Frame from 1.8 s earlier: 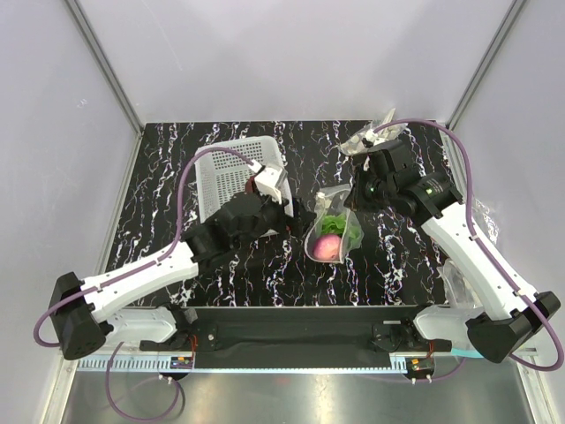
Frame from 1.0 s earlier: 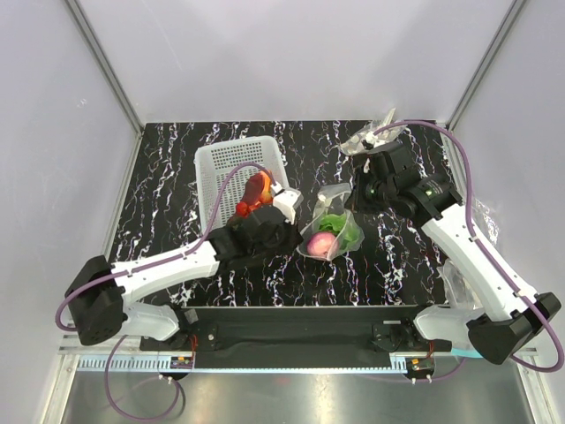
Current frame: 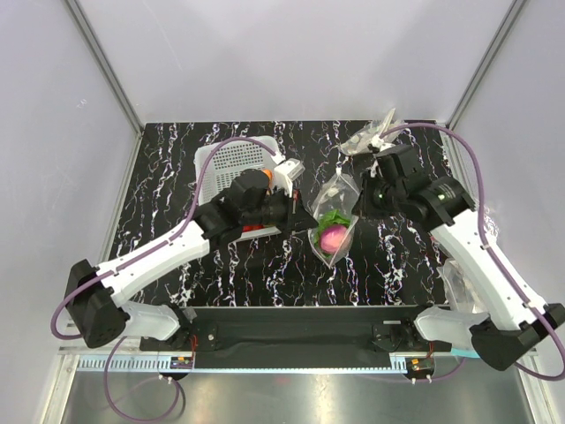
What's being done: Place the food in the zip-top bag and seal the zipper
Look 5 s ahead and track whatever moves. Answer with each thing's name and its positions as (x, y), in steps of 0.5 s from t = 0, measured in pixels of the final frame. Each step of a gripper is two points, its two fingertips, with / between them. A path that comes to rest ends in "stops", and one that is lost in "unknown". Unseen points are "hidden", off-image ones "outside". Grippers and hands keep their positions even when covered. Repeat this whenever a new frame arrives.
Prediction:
robot's left gripper: (317, 224)/(317, 224) (317, 238)/(317, 238) (316, 220)/(316, 220) (317, 218)/(317, 218) stops
robot's right gripper: (354, 211)/(354, 211) (345, 207)/(353, 208) (331, 233)/(352, 232) (330, 245)/(343, 243) (312, 222)/(313, 221) (316, 246)/(317, 245) (324, 244)/(324, 244) (327, 233)/(328, 233) (326, 230)/(326, 230) (335, 207)/(335, 207) (319, 230)/(319, 230)

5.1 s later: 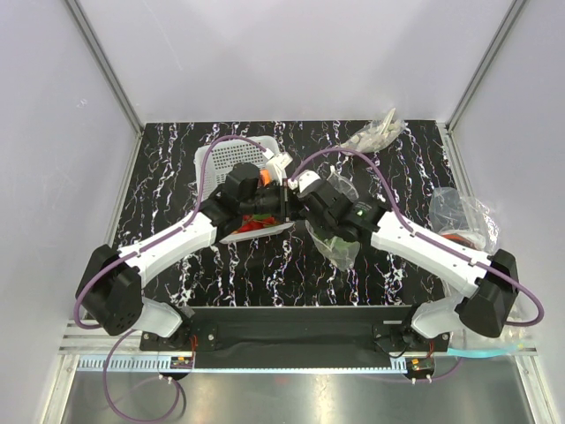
clear dotted zip-top bag with vegetables: (334, 221) (335, 223) (334, 223) (334, 224) (334, 224) (326, 224) (335, 229) (333, 232) (332, 232) (330, 238) (327, 245)
robot's left gripper: (315, 215)/(315, 215) (312, 218)/(312, 218) (311, 214)/(311, 214) (314, 214)/(314, 214) (315, 216)/(315, 216) (332, 216)/(332, 216) (336, 230)/(336, 230) (330, 230)/(330, 230) (333, 228)/(333, 228) (315, 215)/(333, 229) (278, 214)/(294, 227)
robot's right gripper: (322, 225)/(322, 225) (332, 190)/(332, 190) (338, 206)/(338, 206) (341, 184)/(357, 181) (342, 212)/(360, 208) (342, 211)/(342, 211) (340, 212)/(342, 212) (329, 211)/(353, 212) (330, 210)/(336, 210) (339, 209)/(339, 209) (327, 220)/(327, 220)

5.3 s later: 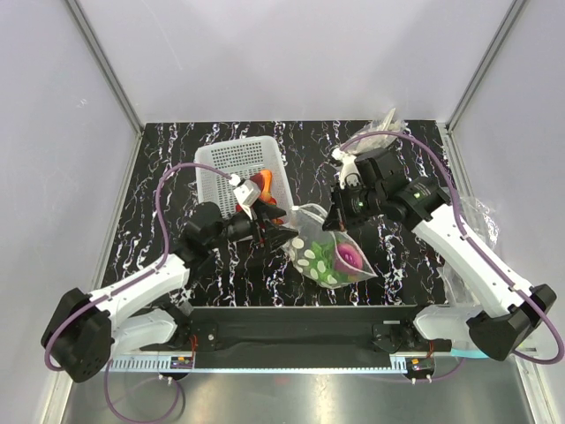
clear dotted zip-top bag with vegetables: (326, 250) (322, 251) (324, 250) (316, 244) (316, 244) (315, 245) (314, 247) (312, 249) (309, 250) (309, 250) (305, 247)
robot's left gripper: (286, 213)/(298, 231) (299, 221)/(299, 222) (302, 224)/(302, 224) (304, 222)/(304, 222) (304, 224)/(304, 224) (304, 223)/(304, 223) (304, 222)/(304, 222) (303, 214)/(306, 227) (306, 219)/(307, 224) (306, 219)/(307, 228) (306, 221)/(306, 221)
robot's right gripper: (324, 227)/(324, 227) (321, 235)/(321, 235) (311, 224)/(321, 219) (298, 215)/(308, 204) (303, 206)/(303, 205) (298, 213)/(308, 200) (299, 213)/(300, 211) (302, 218)/(302, 218) stops

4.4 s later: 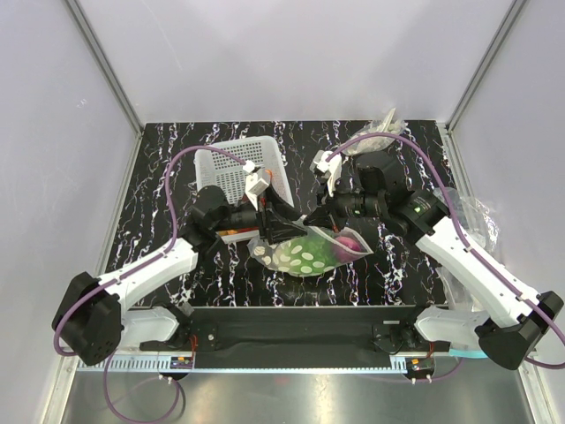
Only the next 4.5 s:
clear dotted zip-top bag with vegetables: (309, 250) (306, 248) (302, 245) (292, 240) (290, 238) (291, 237) (294, 231) (299, 219) (309, 204) (308, 197)
robot's left gripper: (305, 217)/(307, 230) (306, 222)/(306, 222) (296, 211)/(296, 211) (269, 196)/(269, 196) (264, 196)/(264, 196) (259, 193)/(259, 193) (255, 203)/(255, 203) (222, 216)/(241, 215) (205, 212)/(231, 216) (166, 233)/(195, 242)
robot's right gripper: (305, 219)/(305, 219) (306, 219)/(306, 219) (305, 219)/(305, 219) (313, 228)/(313, 228) (326, 236)/(326, 236) (339, 245)/(339, 244) (350, 221)/(350, 221) (306, 180)/(326, 176) (337, 181)/(369, 177) (379, 202)/(410, 205)

